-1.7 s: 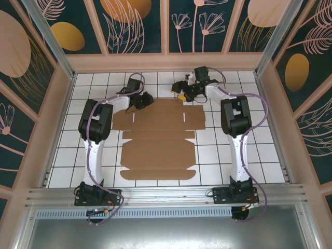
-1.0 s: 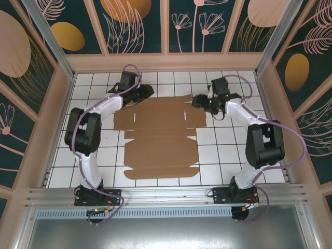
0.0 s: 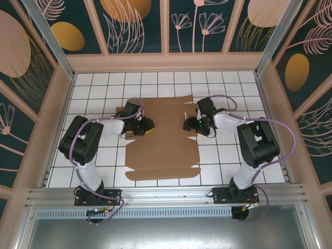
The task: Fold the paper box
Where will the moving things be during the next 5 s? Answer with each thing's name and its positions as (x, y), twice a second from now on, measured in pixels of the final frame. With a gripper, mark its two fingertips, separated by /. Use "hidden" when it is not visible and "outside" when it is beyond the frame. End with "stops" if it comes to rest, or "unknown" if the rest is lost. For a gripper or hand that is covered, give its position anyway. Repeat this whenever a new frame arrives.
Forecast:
robot's left gripper: (151, 130)/(154, 127) (151, 129)/(154, 127) (150, 128)/(153, 126) (151, 128)/(153, 126) (151, 128)/(153, 126) (151, 127)/(153, 126) (150, 127)/(153, 125) (150, 127)/(153, 125) (150, 127)/(153, 125) (145, 109)/(149, 107) (143, 117)/(147, 115)
robot's right gripper: (186, 129)/(197, 132) (186, 131)/(198, 132) (183, 128)/(195, 131) (174, 123)/(184, 127) (188, 125)/(201, 128) (183, 128)/(196, 130) (182, 123)/(193, 127) (177, 124)/(187, 129) (184, 120)/(195, 124) (199, 107)/(209, 112) (199, 110)/(208, 116)

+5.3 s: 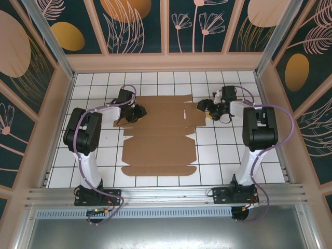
robot's right gripper: (196, 108)/(205, 114) (194, 101)/(200, 108) (193, 110)/(198, 117) (190, 112)/(194, 115) (189, 108)/(191, 109) (184, 109)/(190, 108) (186, 110)/(191, 108) (183, 110)/(188, 107) (193, 111)/(198, 110) (196, 113)/(201, 113) (196, 115)/(198, 114)

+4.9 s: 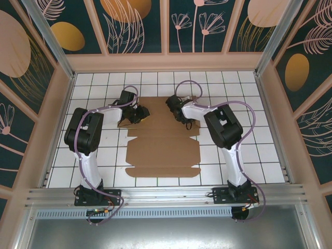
robot's left gripper: (145, 117)/(149, 115) (145, 117)/(149, 115) (146, 117)/(149, 115) (145, 117)/(148, 115) (145, 117)/(149, 113) (122, 98)/(133, 91) (128, 90)/(139, 86) (130, 95)/(140, 91) (131, 99)/(141, 94) (135, 98)/(145, 94) (136, 98)/(145, 94)
robot's right gripper: (196, 115)/(198, 114) (200, 116)/(201, 116) (193, 108)/(194, 108) (184, 109)/(185, 109) (200, 111)/(211, 109) (171, 108)/(183, 106) (165, 111)/(177, 109) stops

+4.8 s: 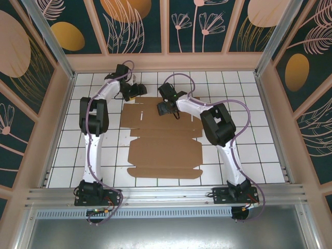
brown cardboard box blank: (165, 136) (166, 137) (167, 137) (168, 137) (169, 138) (169, 138) (171, 137) stops
robot's left gripper: (136, 98)/(145, 94) (138, 96)/(146, 90) (148, 96)/(154, 89) (137, 93)/(145, 85) (123, 114)/(133, 107) (124, 119)/(136, 113) (127, 117)/(139, 112) (141, 116)/(149, 110) (132, 116)/(142, 112) (136, 117)/(137, 116) (142, 111)/(144, 110)
robot's right gripper: (163, 111)/(175, 108) (165, 111)/(177, 108) (165, 111)/(177, 108) (166, 111)/(178, 108) (172, 118)/(184, 114) (173, 123)/(185, 120) (174, 123)/(186, 119) stops

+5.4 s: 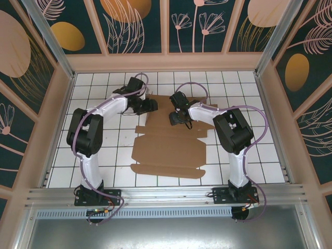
robot's left gripper: (148, 111)/(156, 109) (155, 114)/(166, 111) (146, 107)/(156, 103) (139, 108)/(140, 108) (138, 111)/(144, 113) (129, 113)/(143, 112) (135, 127)/(148, 124) (135, 129)/(149, 127) (136, 129)/(148, 127) (143, 120)/(151, 118) (153, 127)/(161, 125)
robot's right gripper: (174, 121)/(185, 118) (174, 121)/(185, 118) (175, 120)/(186, 118) (175, 120)/(185, 118) (176, 120)/(186, 118) (176, 120)/(187, 118) (174, 127)/(188, 123) (175, 135)/(189, 131) (175, 135)/(188, 131) (176, 133)/(188, 129) (173, 131)/(186, 128)

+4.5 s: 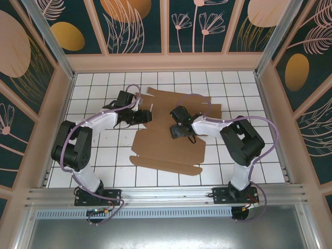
brown cardboard box blank: (173, 131) (172, 130) (170, 130) (170, 130) (169, 129) (169, 129) (169, 130) (169, 131) (167, 130) (162, 127) (160, 125)
robot's left gripper: (142, 120)/(151, 119) (154, 127)/(162, 125) (132, 123)/(146, 120) (134, 122)/(147, 120) (135, 122)/(147, 119) (145, 121)/(155, 118) (145, 121)/(155, 117) (150, 104)/(151, 103) (157, 123)/(157, 123) (155, 112)/(155, 111) (146, 111)/(146, 111)
robot's right gripper: (176, 133)/(189, 129) (173, 131)/(186, 128) (173, 132)/(186, 128) (172, 132)/(185, 128) (172, 132)/(185, 127) (172, 131)/(185, 127) (172, 131)/(185, 127) (173, 118)/(184, 116) (180, 110)/(182, 110) (179, 124)/(184, 123) (193, 116)/(208, 118)

